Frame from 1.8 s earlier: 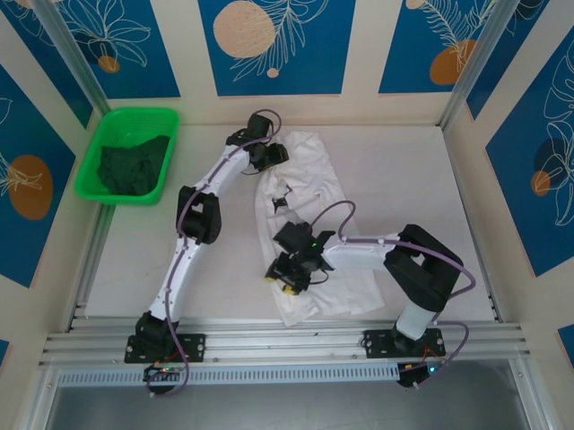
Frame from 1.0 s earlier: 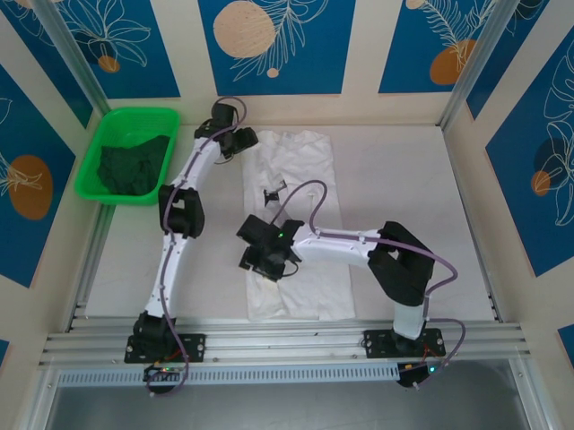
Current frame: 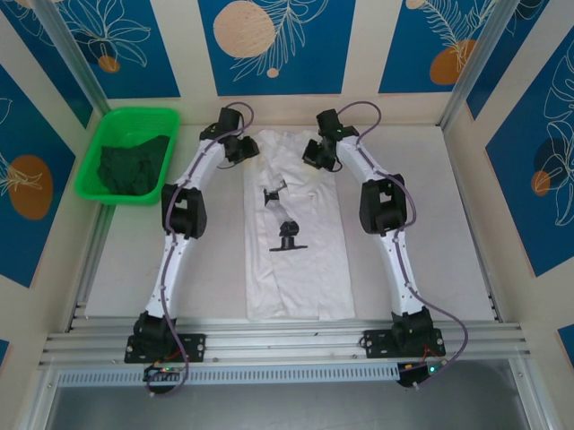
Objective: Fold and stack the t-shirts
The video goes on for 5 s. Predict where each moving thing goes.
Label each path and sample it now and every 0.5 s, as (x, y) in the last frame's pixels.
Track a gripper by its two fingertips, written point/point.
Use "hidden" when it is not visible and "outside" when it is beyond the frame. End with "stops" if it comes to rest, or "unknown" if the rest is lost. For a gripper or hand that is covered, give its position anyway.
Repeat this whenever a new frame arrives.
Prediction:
white printed t-shirt: (296, 228) (297, 222) (295, 219) (295, 219) (295, 219) (295, 219) (295, 220) (295, 217) (292, 199) (292, 190) (291, 187)
robot's left gripper: (250, 157)/(257, 154) (250, 149)/(257, 145) (238, 124)/(259, 110) (251, 217)/(270, 214) (235, 291)/(250, 290) (244, 304)/(255, 300) (249, 303)/(251, 302) (246, 304)/(246, 304) (249, 245)/(249, 245) (251, 206)/(251, 206) (246, 195)/(247, 195)
robot's right gripper: (309, 163)/(309, 163) (319, 152)/(321, 154) (318, 124)/(327, 135) (335, 221)/(350, 230) (344, 295)/(358, 301) (349, 298)/(360, 304) (352, 301)/(353, 301) (349, 306)/(349, 306) (342, 251)/(342, 251) (340, 201)/(340, 201) (338, 189)/(338, 189)

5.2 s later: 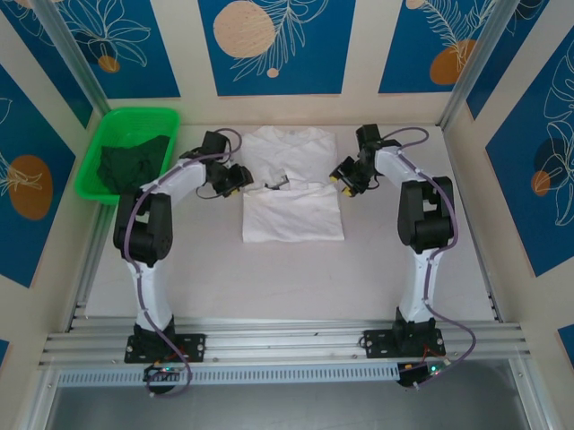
white printed t-shirt: (291, 185) (291, 185) (289, 194) (285, 209) (286, 214) (288, 218) (289, 221) (290, 222) (290, 222) (288, 226) (287, 240)
robot's left gripper: (239, 190)/(250, 184) (251, 198)/(262, 195) (255, 234)/(265, 233) (238, 258)/(249, 257) (219, 266)/(236, 263) (230, 284)/(243, 277) (234, 287)/(243, 280) (235, 287)/(244, 281) (241, 288)/(246, 284) (235, 280)/(235, 280) (229, 301)/(229, 301)
robot's right gripper: (334, 181)/(344, 190) (326, 211)/(331, 216) (324, 236)/(329, 240) (322, 260)/(328, 264) (331, 275)/(346, 284) (343, 273)/(358, 282) (340, 277)/(352, 284) (340, 279)/(346, 282) (342, 280)/(343, 281) (338, 284)/(338, 284) (336, 313)/(336, 313)

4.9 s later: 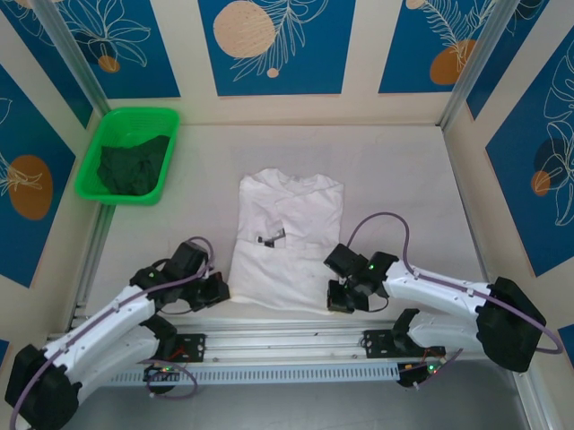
white printed t-shirt: (287, 243) (288, 230) (288, 219) (288, 210) (289, 207) (288, 209) (280, 225) (275, 228) stops
robot's left gripper: (229, 297)/(229, 297) (234, 273)/(234, 273) (241, 201)/(241, 201) (241, 167)/(248, 158) (221, 170)/(238, 153) (257, 214)/(273, 207) (239, 244)/(257, 238) (272, 241)/(275, 241) (270, 259)/(273, 259) (233, 269)/(239, 268) (242, 210)/(248, 208)
robot's right gripper: (334, 308)/(334, 308) (335, 276)/(335, 276) (338, 218)/(338, 219) (336, 172)/(342, 179) (340, 176)/(351, 189) (306, 224)/(316, 231) (317, 247)/(326, 252) (303, 255)/(303, 255) (301, 259)/(301, 259) (312, 262)/(312, 262) (313, 213)/(314, 214)

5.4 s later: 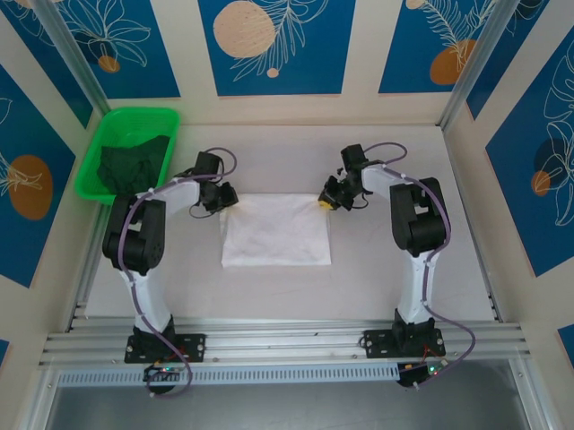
white printed t-shirt: (275, 229) (275, 229) (275, 229) (286, 224) (309, 212) (350, 190) (392, 168) (401, 166) stops
robot's left gripper: (230, 203)/(234, 202) (217, 198)/(230, 191) (206, 230)/(234, 222) (189, 245)/(220, 238) (184, 246)/(214, 237) (185, 249)/(215, 240) (187, 250)/(217, 241) stops
robot's right gripper: (320, 203)/(322, 204) (328, 198)/(337, 205) (323, 225)/(342, 230) (318, 226)/(326, 226) (361, 175)/(362, 175) (412, 163)/(413, 164) (437, 149)/(438, 149) (430, 139)/(448, 148) (359, 138)/(377, 143) (354, 158)/(369, 165) (357, 143)/(373, 154)

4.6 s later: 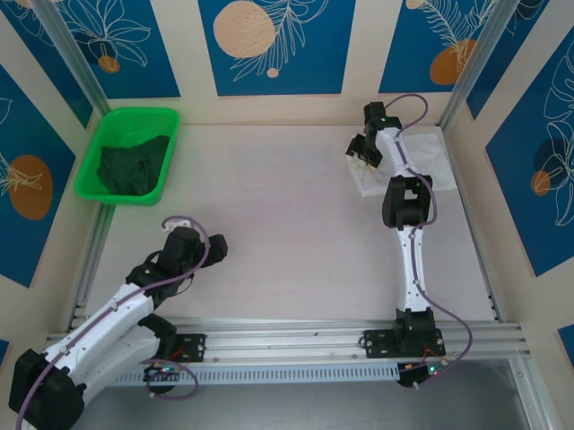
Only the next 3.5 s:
robot's left gripper: (189, 250)/(219, 241) (189, 250)/(219, 242) (190, 202)/(221, 189) (135, 185)/(172, 174) (153, 219)/(185, 215) (170, 208)/(200, 209) (175, 203)/(205, 207) (175, 203)/(205, 207)
robot's right gripper: (353, 155)/(369, 162) (357, 139)/(372, 150) (360, 139)/(390, 153) (390, 205)/(420, 217) (371, 211)/(400, 214) (360, 205)/(390, 202) (360, 204)/(390, 202) (365, 197)/(394, 197)

